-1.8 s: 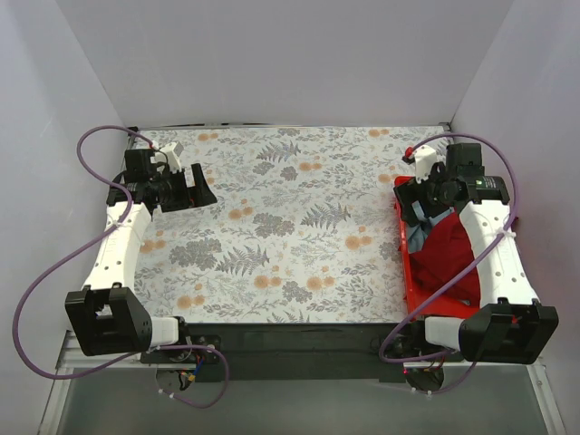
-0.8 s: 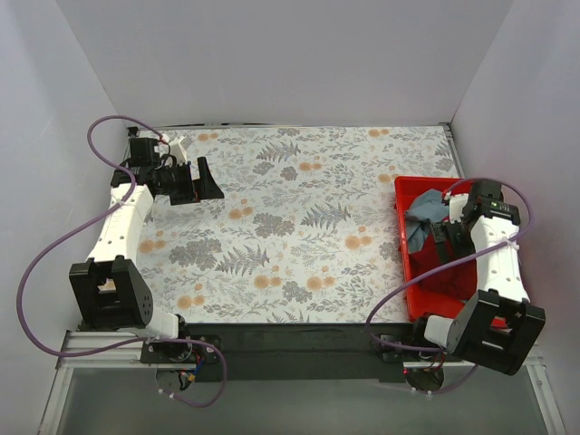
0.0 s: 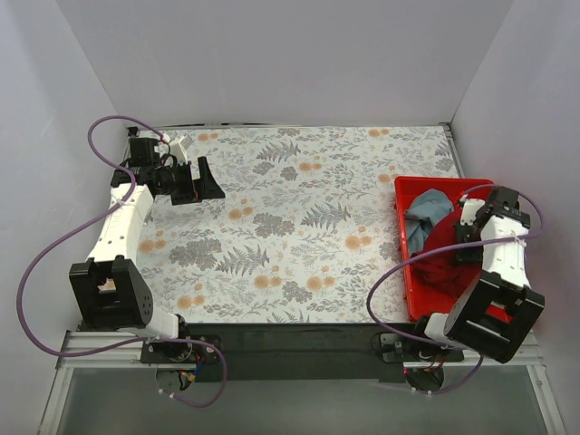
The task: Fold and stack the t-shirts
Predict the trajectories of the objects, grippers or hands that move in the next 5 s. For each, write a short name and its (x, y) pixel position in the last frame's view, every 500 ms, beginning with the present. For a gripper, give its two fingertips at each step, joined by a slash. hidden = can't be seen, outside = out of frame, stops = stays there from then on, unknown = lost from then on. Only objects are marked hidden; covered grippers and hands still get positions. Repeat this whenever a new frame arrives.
dark red t-shirt: (450, 254) (462, 227) (393, 169) (290, 146) (250, 201) (246, 215) (246, 215) (246, 215) (246, 215) (249, 214) (250, 201)
robot's left gripper: (211, 205)/(226, 182) (212, 204)/(227, 181) (211, 200)/(225, 177) (183, 192)/(192, 165) (188, 211)/(204, 194) (196, 266)/(214, 261) (193, 268)/(212, 264) (195, 267)/(214, 261) (194, 271)/(210, 268) (199, 273)/(213, 273) (177, 220)/(177, 220)
robot's right gripper: (459, 263)/(462, 263) (488, 208)/(492, 208) (442, 115)/(446, 113) (312, 92)/(315, 89) (351, 208)/(373, 197) (317, 245)/(327, 232) (324, 234)/(330, 223) (323, 224)/(324, 222) (330, 212)/(330, 212) (341, 202)/(341, 202) (363, 180)/(363, 180)

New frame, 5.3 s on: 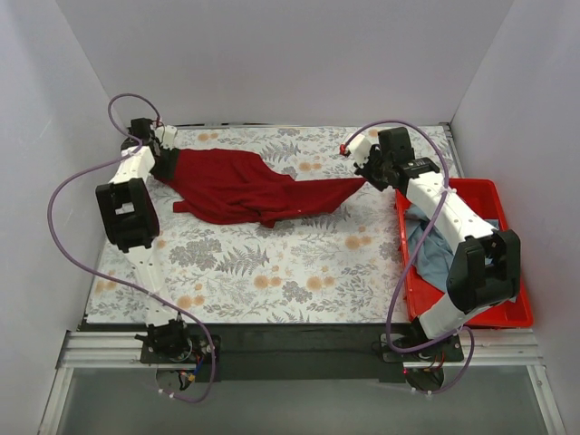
dark red t-shirt: (249, 189) (249, 189) (250, 189) (251, 189) (259, 191) stops
robot's left gripper: (162, 178)/(177, 173) (184, 215)/(199, 210) (195, 216)/(210, 212) (187, 210)/(187, 210) (173, 186)/(173, 186) (173, 176)/(173, 176) (154, 176)/(154, 176) (159, 126)/(162, 124) (185, 198)/(197, 194) (225, 243)/(233, 243) (226, 243)/(235, 244)
robot's right gripper: (372, 176)/(372, 176) (369, 178)/(369, 178) (369, 175)/(369, 175) (375, 171)/(375, 171) (395, 158)/(395, 158) (396, 163)/(396, 163) (422, 159)/(422, 159) (396, 154)/(396, 154) (391, 162)/(391, 162) (391, 171)/(391, 171) (391, 172)/(391, 172)

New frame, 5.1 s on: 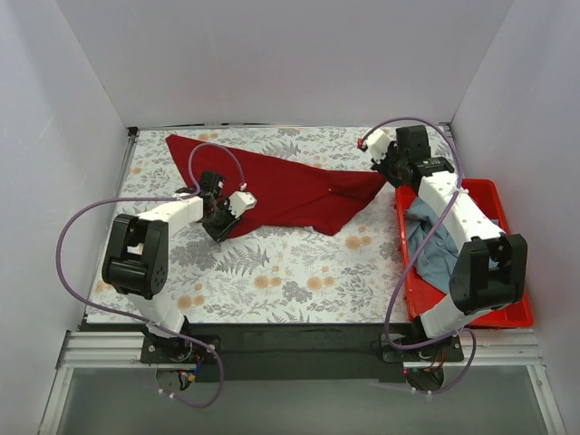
dark red t-shirt: (263, 191) (269, 191) (265, 186) (251, 155) (272, 82) (274, 123) (272, 188) (274, 196) (274, 205) (274, 212) (273, 213)
robot's left gripper: (227, 242)/(231, 243) (179, 183)/(179, 183) (119, 133)/(119, 133) (135, 103)/(135, 103) (128, 23)/(128, 23) (144, 111)/(144, 111) (184, 233)/(184, 233) (180, 263)/(180, 263) (167, 262)/(167, 262) (156, 250)/(165, 255) (183, 228)/(188, 227)
robot's right gripper: (391, 172)/(391, 172) (396, 160)/(396, 160) (442, 102)/(442, 102) (413, 73)/(413, 73) outside (418, 69)/(418, 69) (368, 213)/(368, 213) (360, 269)/(360, 269) (357, 302)/(357, 302) (353, 293)/(349, 270) (349, 242)/(354, 231)

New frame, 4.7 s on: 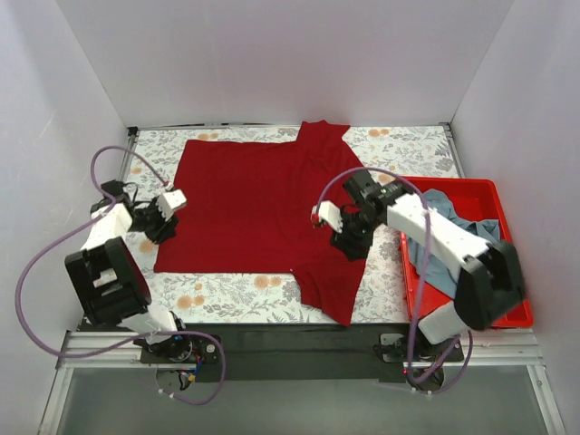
dark red t-shirt: (273, 213) (273, 214) (270, 227) stops
robot's left gripper: (175, 234)/(182, 237) (181, 231)/(185, 230) (176, 253)/(179, 253) (162, 210)/(171, 205) (160, 157)/(172, 141) (162, 150)/(173, 135) (164, 158)/(177, 142) (165, 162)/(179, 148) stops
robot's right gripper: (349, 259)/(351, 243) (356, 251)/(360, 242) (362, 273)/(365, 264) (350, 207)/(357, 197) (347, 155)/(363, 146) (335, 147)/(351, 141) (336, 156)/(350, 152) (334, 153)/(345, 150) (334, 151)/(350, 147) (338, 151)/(344, 149) (328, 153)/(334, 151)

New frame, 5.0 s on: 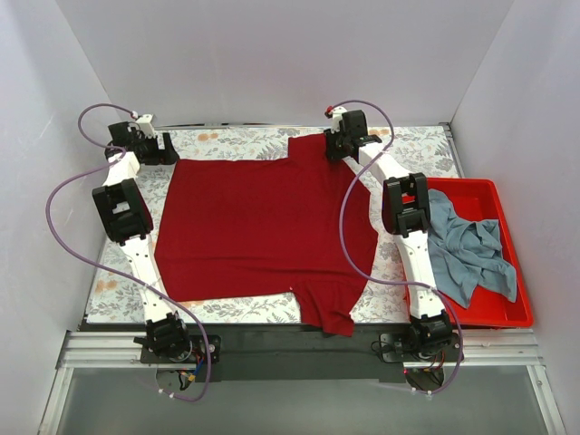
robot's left gripper: (168, 161)/(182, 147) (166, 155)/(180, 142) (177, 156)/(187, 150) (190, 156)/(197, 154) (194, 152)/(194, 152) (190, 153)/(194, 151) (189, 156)/(193, 153) (190, 157)/(192, 155) (193, 154)/(193, 154) (179, 152)/(179, 152) (172, 149)/(172, 149)
robot's right gripper: (328, 153)/(334, 151) (338, 151)/(338, 151) (346, 149)/(346, 149) (346, 149)/(346, 149) (345, 150)/(345, 150) (343, 143)/(343, 143) (343, 143)/(343, 143) (343, 143)/(343, 143) (343, 142)/(343, 142) (345, 134)/(345, 134) (345, 141)/(345, 141)

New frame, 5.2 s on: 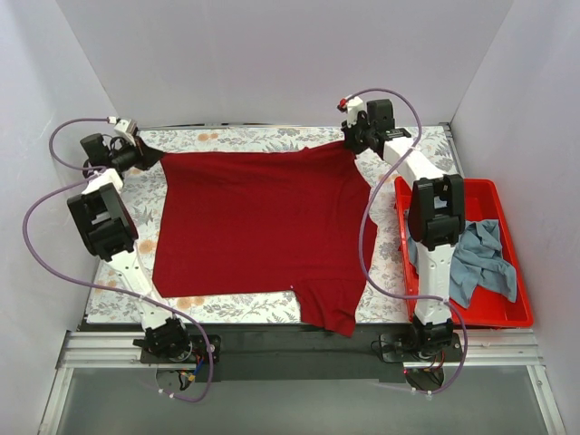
dark red t-shirt: (269, 228) (269, 236) (270, 243) (270, 243) (270, 241) (270, 243) stops
robot's left gripper: (168, 152)/(168, 152) (167, 165)/(167, 165) (171, 180)/(171, 180) (171, 188)/(171, 188) (165, 172)/(165, 172) (165, 178)/(165, 178) (169, 194)/(169, 194) (170, 198)/(170, 198) (172, 209)/(172, 209) (169, 213)/(174, 215) (248, 157)/(255, 156)
robot's right gripper: (346, 144)/(346, 144) (350, 158)/(350, 158) (351, 182)/(351, 182) (350, 192)/(350, 192) (350, 174)/(350, 174) (352, 189)/(352, 189) (353, 198)/(353, 198) (354, 196)/(354, 196) (354, 200)/(354, 200) (352, 214)/(360, 206) (356, 182)/(364, 179)

